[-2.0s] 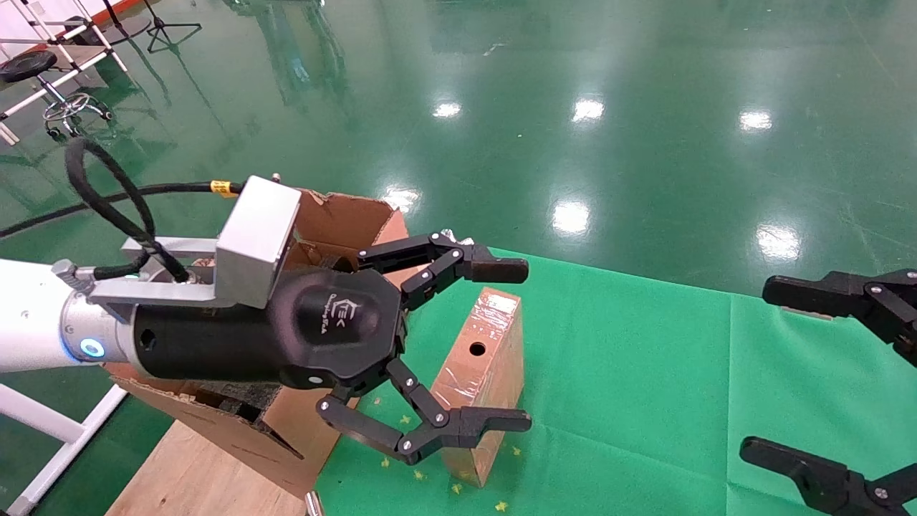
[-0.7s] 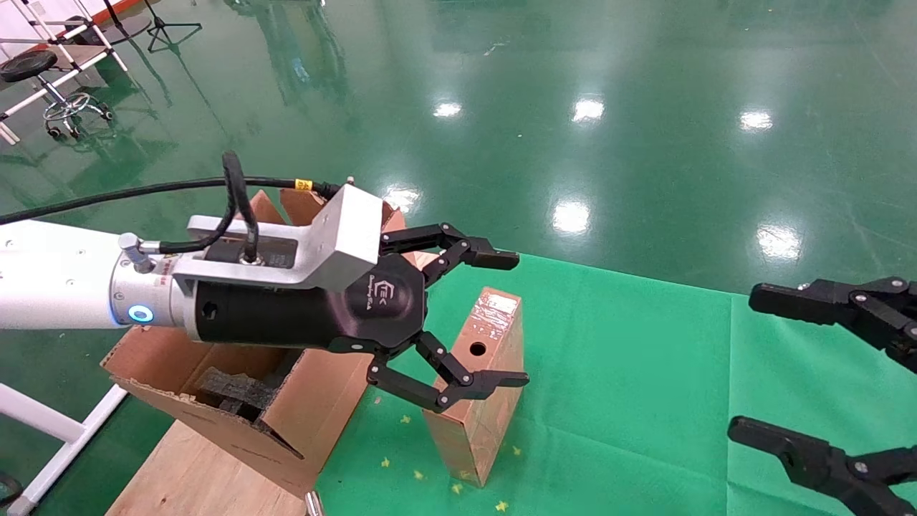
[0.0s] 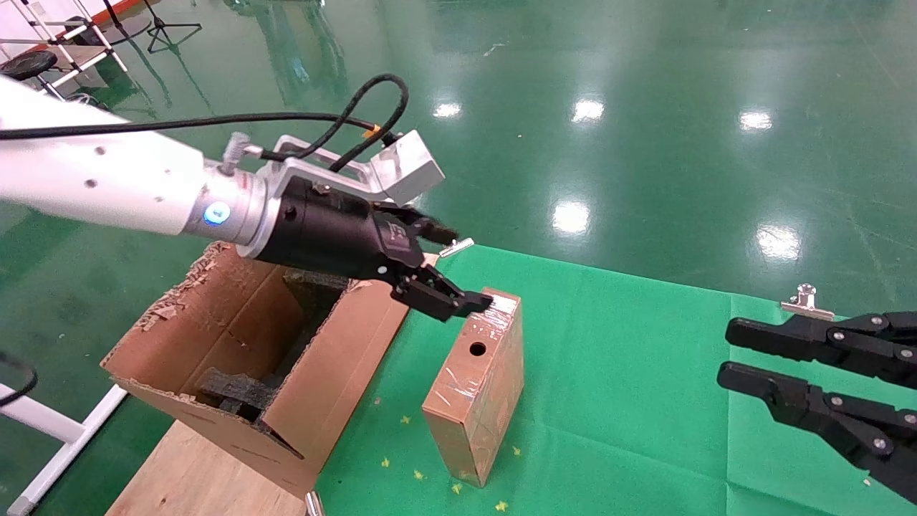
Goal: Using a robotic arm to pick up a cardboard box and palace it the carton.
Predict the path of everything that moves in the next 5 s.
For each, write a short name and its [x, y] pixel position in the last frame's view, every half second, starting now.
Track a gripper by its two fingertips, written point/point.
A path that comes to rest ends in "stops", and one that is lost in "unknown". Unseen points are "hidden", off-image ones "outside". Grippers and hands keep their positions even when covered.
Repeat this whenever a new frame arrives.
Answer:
small brown cardboard box: [479, 386] [479, 386] [479, 386] [474, 384] [474, 384] [467, 346] [455, 282] [429, 235] [344, 257] [260, 278] [231, 291]
robot's left gripper: [487, 315]/[466, 256] [493, 341]/[459, 296] [504, 366]/[468, 320] [496, 374]/[463, 325] [495, 373]/[463, 326] [494, 370]/[469, 332] [484, 331]/[471, 312] [415, 159]/[405, 148] [266, 148]/[257, 138] [228, 230]/[221, 222] [234, 249]/[226, 243]
robot's right gripper: [852, 434]/[862, 379] [851, 410]/[853, 398] [851, 408]/[853, 400] [851, 408]/[853, 400] [851, 412]/[854, 396] [853, 437]/[863, 376] [871, 481]/[889, 352] [888, 506]/[907, 342] stops

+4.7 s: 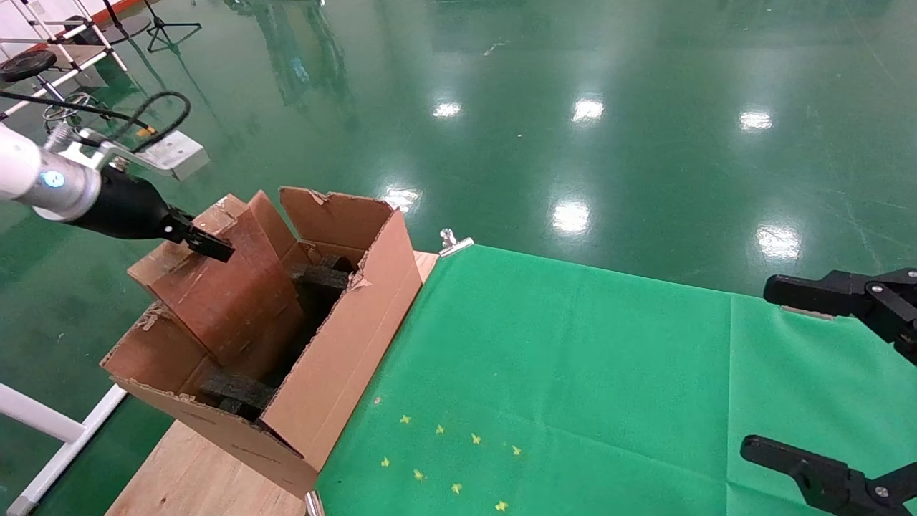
small brown cardboard box: [226, 287] [234, 294] [237, 300] [238, 314] [246, 326] [249, 328] [257, 335] [281, 354] stops
robot's left gripper: [230, 241]/[222, 235] [234, 254]/[226, 248] [233, 260]/[225, 254] [240, 286]/[232, 281] [252, 306]/[244, 301] [256, 309]/[247, 304] [257, 312]/[243, 303] [266, 301]/[239, 284] [287, 247]/[250, 227] [309, 239]/[273, 217] [375, 237]/[345, 209]

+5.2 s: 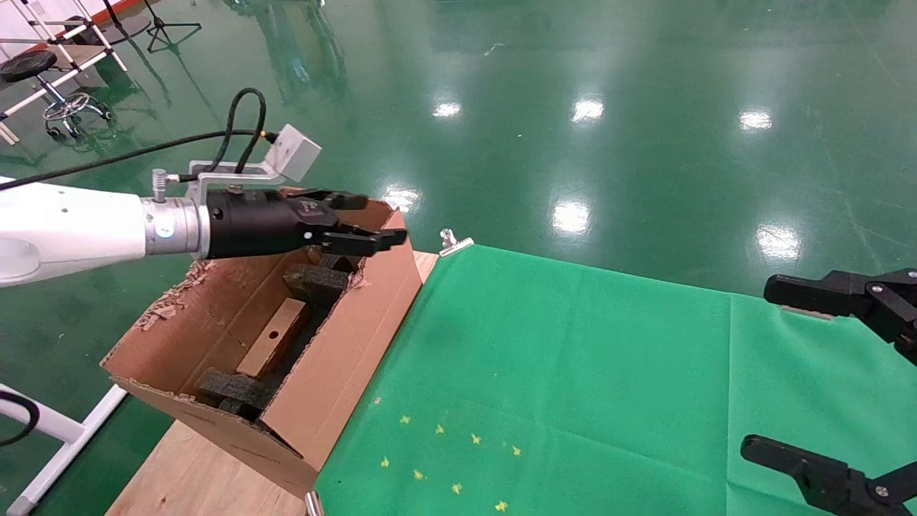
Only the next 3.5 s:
robot's left gripper: [401, 240]/[373, 207] [458, 267]/[438, 215] [498, 355]/[493, 260] [502, 456]/[513, 316] [503, 438]/[511, 305] [503, 431]/[510, 302] stops

